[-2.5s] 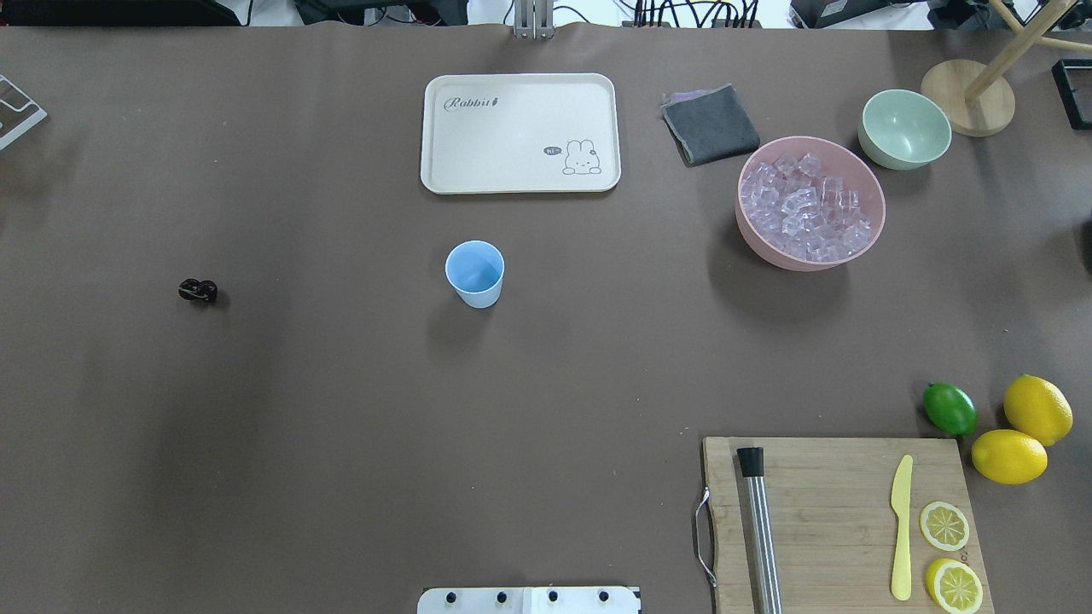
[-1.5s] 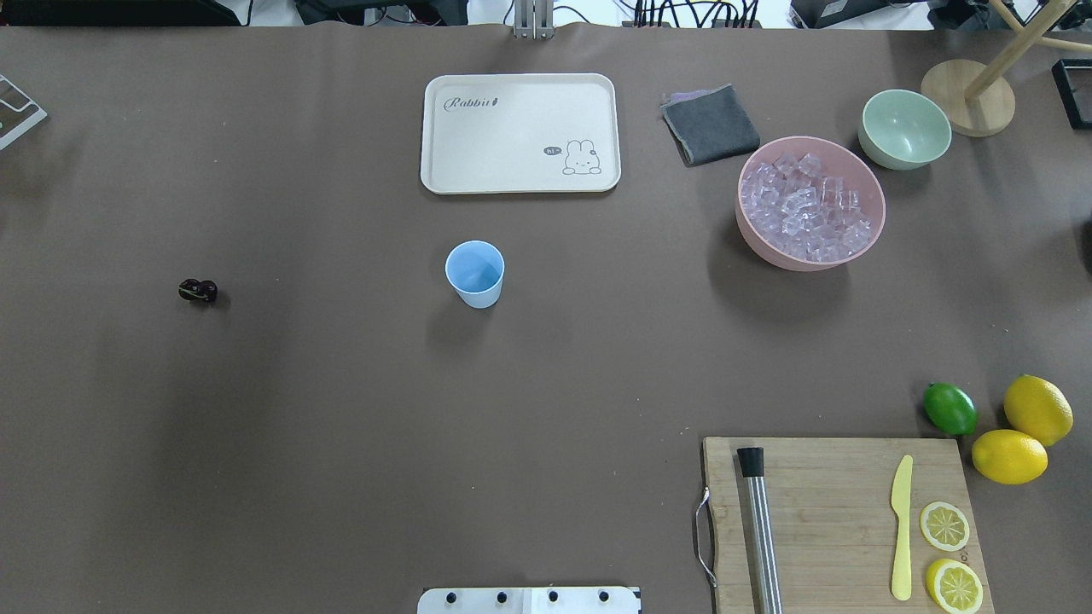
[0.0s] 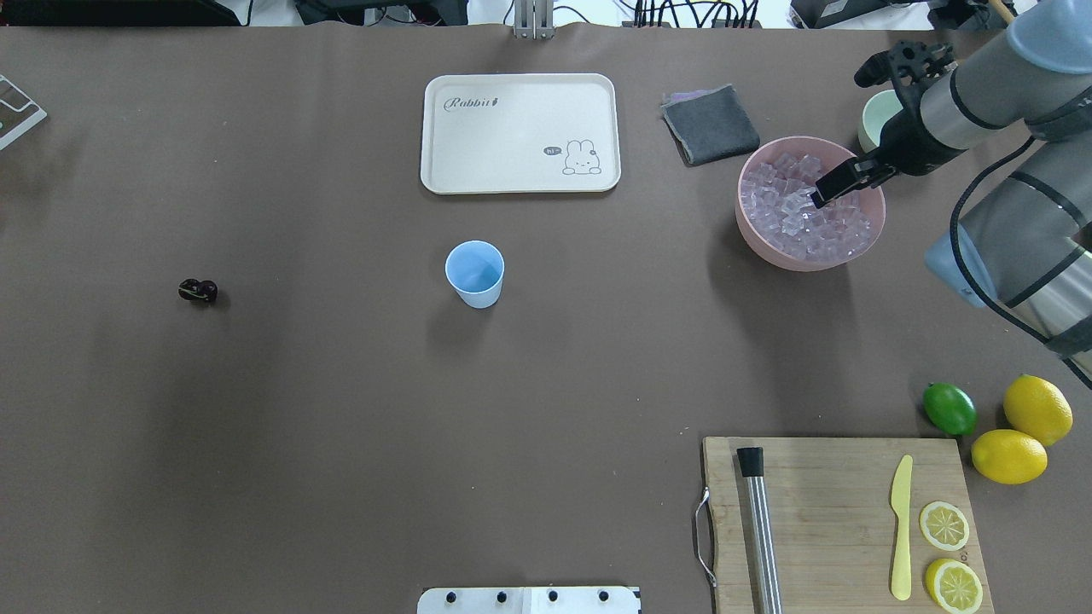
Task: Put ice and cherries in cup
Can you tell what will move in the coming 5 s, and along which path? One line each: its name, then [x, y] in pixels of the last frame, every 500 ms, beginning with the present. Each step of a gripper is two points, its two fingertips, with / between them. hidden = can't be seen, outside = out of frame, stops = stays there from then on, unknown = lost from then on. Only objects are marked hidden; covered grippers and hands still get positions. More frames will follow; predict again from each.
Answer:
robot's right gripper: [817, 200]/[868, 181] [778, 209]/[830, 189] [771, 215]/[823, 194] [777, 221]/[826, 200] [783, 219]/[819, 204] [791, 215]/[807, 208] [794, 211]/[806, 206] [793, 210]/[825, 197] [789, 203]/[840, 183] [784, 200]/[831, 182] [782, 206]/[828, 187]

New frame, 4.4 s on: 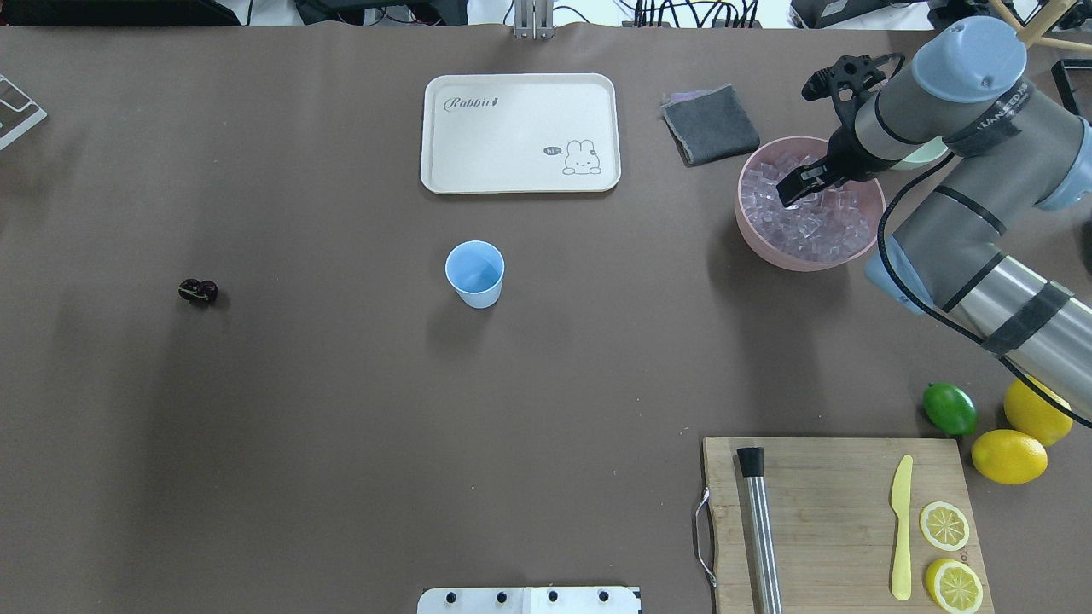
clear ice cube: [797, 201] [797, 201] [797, 201] [798, 197] [798, 176] [694, 174] [514, 219] [479, 243] hidden hidden hidden
robot's right gripper: [784, 200]/[832, 182] [782, 206]/[828, 187] [784, 205]/[824, 189] [791, 200]/[815, 190] [791, 176]/[816, 168] [676, 174]/[703, 170] [503, 215]/[535, 213] [464, 240]/[496, 238] [465, 258]/[496, 255] [466, 264]/[496, 261] [447, 265]/[511, 257]

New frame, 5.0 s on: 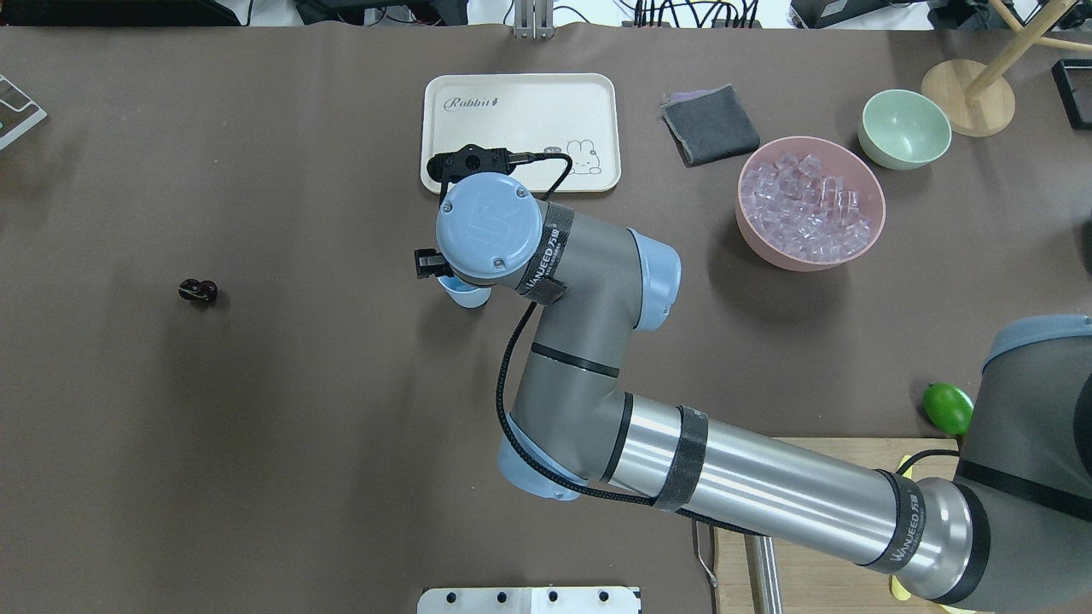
clear ice cube: [804, 232] [804, 232] hidden [804, 232] [804, 232] [804, 232] [804, 232] [804, 232] [774, 214] [704, 191] [568, 215]
robot's left gripper: outside outside outside outside outside outside outside outside outside outside outside/[43, 188]
robot's right gripper: [448, 266]/[510, 258] [497, 223]/[564, 217] [693, 194]/[749, 173] [777, 199]/[825, 172] [788, 224]/[831, 196] [787, 236]/[826, 211] [794, 238]/[823, 218] [799, 234]/[816, 223] [791, 222]/[805, 213] [697, 190]/[713, 185] [528, 224]/[547, 221]

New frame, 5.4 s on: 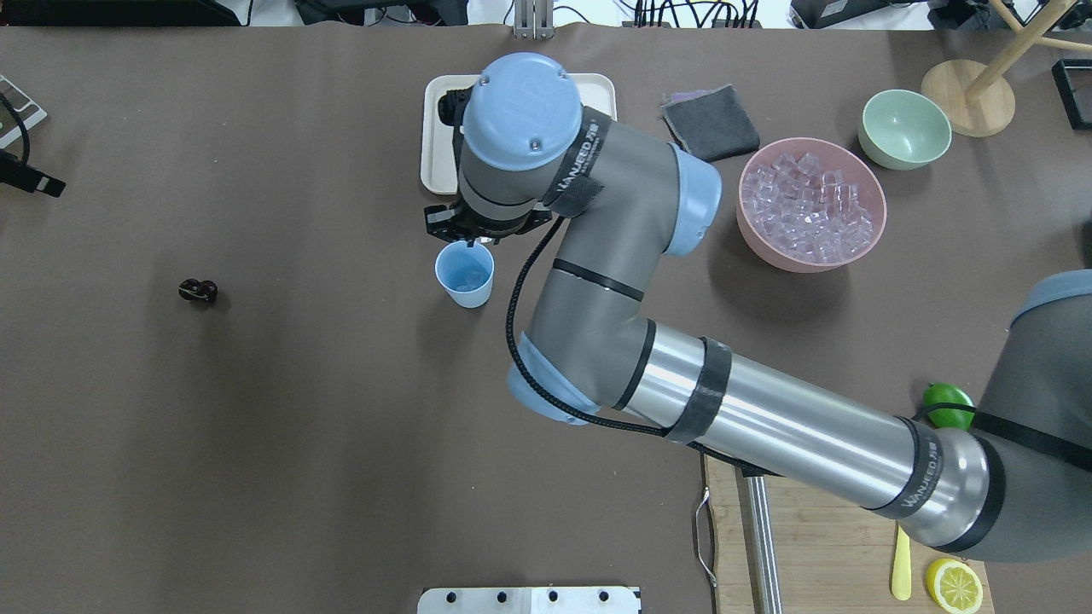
pair of dark cherries: [198, 290] [198, 290] [198, 290] [198, 290] [198, 290] [198, 290] [198, 290] [199, 288] [200, 284] [202, 280] [267, 268]
clear ice cube: [473, 239] hidden hidden hidden [462, 278] stops
robot's left gripper: [22, 169]/[65, 196] [27, 169]/[70, 196] [26, 171]/[68, 198] [32, 173]/[75, 200] [80, 220]/[124, 243] [153, 268]/[201, 289] [177, 282]/[226, 303] [173, 281]/[222, 302] [186, 284]/[218, 297] [197, 285]/[213, 292] [284, 245]/[303, 248]
robot's right gripper: [460, 243]/[480, 240] [454, 258]/[473, 256] [455, 263]/[475, 261] [454, 266]/[482, 263] [472, 209]/[536, 204] [678, 169]/[737, 158] [888, 189]/[939, 171] [1013, 206]/[1055, 187] [1025, 215]/[1067, 195] stops

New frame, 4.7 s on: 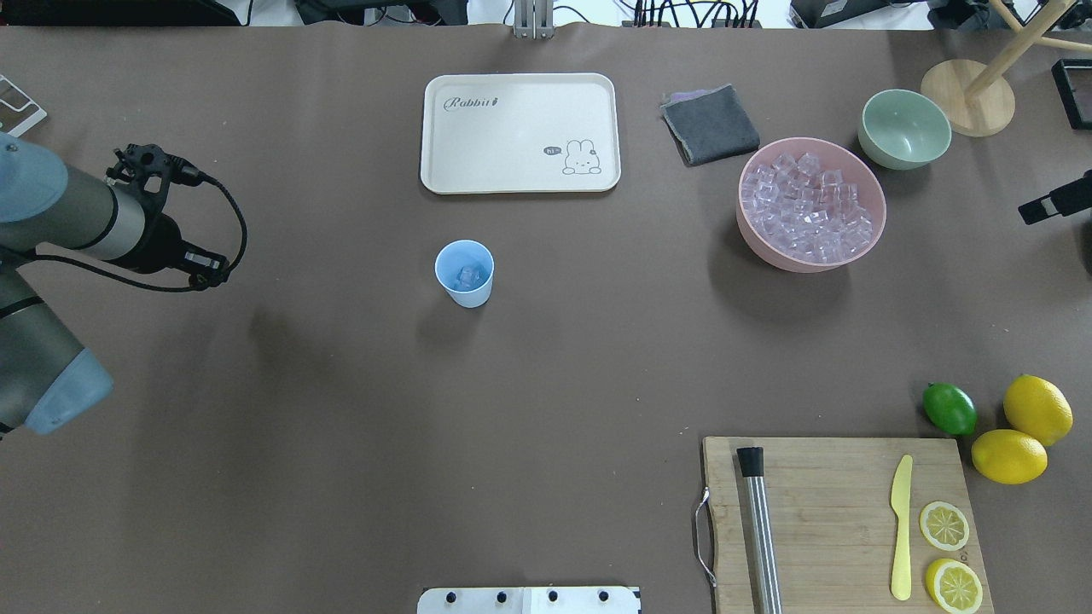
pair of dark cherries: [203, 278] [304, 262] [405, 246] [456, 246] [461, 261] [466, 275] stops
robot's left gripper: [208, 277]/[225, 283] [341, 233]/[361, 236] [441, 244]/[461, 245] [451, 261]/[471, 262] [456, 277]/[475, 278] [441, 267]/[486, 269] [328, 199]/[392, 201] [7, 140]/[71, 161] outside outside outside
robot's right gripper: [1024, 215]/[1067, 195] [1025, 217]/[1067, 196] [1035, 232]/[1077, 210] [1045, 247]/[1086, 225] [1057, 267]/outside [1060, 270]/outside [1062, 272]/outside [1066, 277]/outside [1071, 285]/outside [1077, 283]/outside [1081, 273]/outside

